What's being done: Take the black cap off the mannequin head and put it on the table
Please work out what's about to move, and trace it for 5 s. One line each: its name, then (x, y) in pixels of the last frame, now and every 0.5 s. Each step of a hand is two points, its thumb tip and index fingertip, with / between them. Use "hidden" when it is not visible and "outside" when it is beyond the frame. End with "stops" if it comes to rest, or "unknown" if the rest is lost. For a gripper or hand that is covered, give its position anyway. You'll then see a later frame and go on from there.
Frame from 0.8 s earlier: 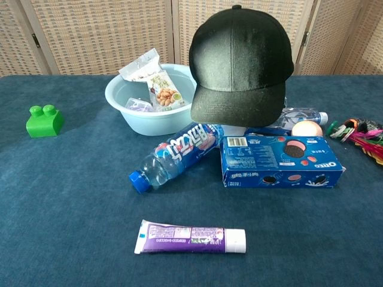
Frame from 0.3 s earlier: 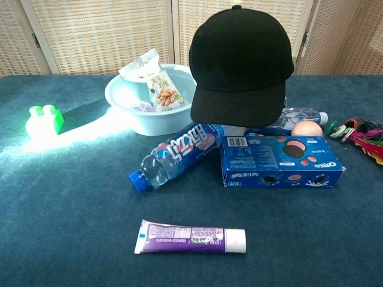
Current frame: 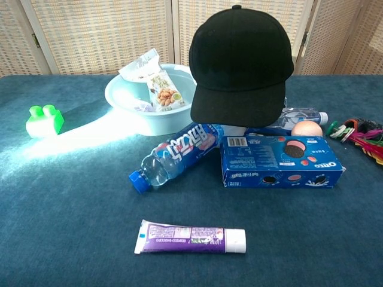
black baseball cap: (241, 68) (241, 68) (241, 68) (241, 68) (241, 68) (241, 68) (241, 68) (240, 67) (238, 61) (237, 48) (232, 32)
five-fingered robot hand: outside outside (124, 151)/(147, 106) (172, 146)/(193, 106) (189, 138)/(206, 102) (205, 131)/(220, 99) (218, 128)/(232, 97) (233, 125)/(244, 94) (237, 112)/(246, 89) (233, 81)/(240, 66) (222, 33)/(226, 23)

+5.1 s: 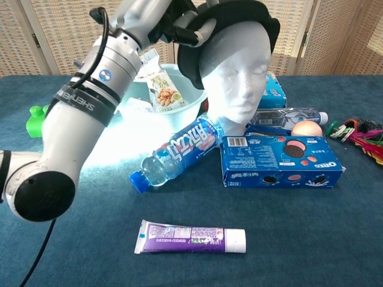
black baseball cap: (226, 29) (199, 25) (139, 23) (73, 40) (43, 72) (50, 101) (61, 111) (64, 121) (65, 129) (64, 135) (65, 137)
five-fingered robot hand: (214, 21)/(217, 10) (176, 1)/(180, 1) outside (27, 0)/(31, 0) outside (27, 93)/(33, 83) (46, 126)/(52, 117) (45, 154)/(68, 113) (29, 170)/(63, 107) outside outside

